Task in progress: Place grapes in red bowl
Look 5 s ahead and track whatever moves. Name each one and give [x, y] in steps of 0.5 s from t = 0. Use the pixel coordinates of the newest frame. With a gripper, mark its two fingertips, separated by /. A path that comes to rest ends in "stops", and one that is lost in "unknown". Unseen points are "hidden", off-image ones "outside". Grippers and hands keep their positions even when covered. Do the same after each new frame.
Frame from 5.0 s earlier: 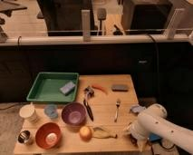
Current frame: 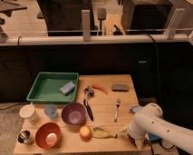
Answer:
robot's right gripper: [137, 146]/[118, 130] [137, 146]/[118, 130] [137, 145]/[117, 130] [137, 145]/[117, 130] [136, 145]/[116, 130] [136, 145]/[116, 130] [136, 144]/[116, 130] [140, 139]/[118, 127] [141, 135]/[119, 131] [136, 135]/[126, 134] [133, 135]/[131, 134]

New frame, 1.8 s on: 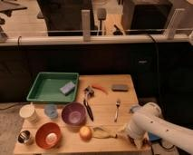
bunch of dark red grapes: [138, 140] [138, 140] [138, 140] [138, 140] [138, 140] [138, 140] [138, 141] [136, 140] [131, 139] [126, 138] [121, 137]
robot's right gripper: [136, 145]/[117, 130] [136, 145]/[116, 130] [136, 145]/[116, 130] [138, 141]/[117, 128] [141, 136]/[118, 130] [139, 136]/[124, 133] [133, 135]/[131, 134] [133, 133]/[132, 133] [133, 130]/[131, 130] [131, 126]/[130, 126] [127, 122]/[126, 122]

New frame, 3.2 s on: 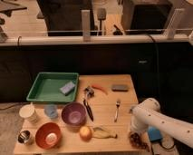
bunch of dark red grapes: [138, 141] [134, 140] [129, 139] [124, 137] [119, 136] [115, 135] [110, 134] [105, 133] [101, 132] [96, 131] [91, 130]
robot's right gripper: [133, 135]/[131, 134] [133, 132]/[132, 132] [132, 128]/[131, 128] [129, 124]/[128, 124] [124, 120]/[123, 120] [119, 119]/[117, 119] [112, 117]/[110, 117] [105, 117]/[104, 117] [98, 118]/[96, 118] [92, 121]/[90, 121] [85, 124]/[83, 124]

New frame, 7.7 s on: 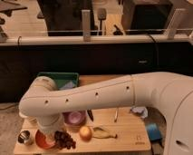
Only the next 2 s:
bunch of dark red grapes: [64, 140] [64, 131] [61, 126] [56, 126] [53, 128]
robot's right gripper: [57, 137]/[55, 139] [57, 129]/[56, 130] [53, 124]/[52, 125] [47, 123]/[45, 125] [49, 122]/[34, 132]

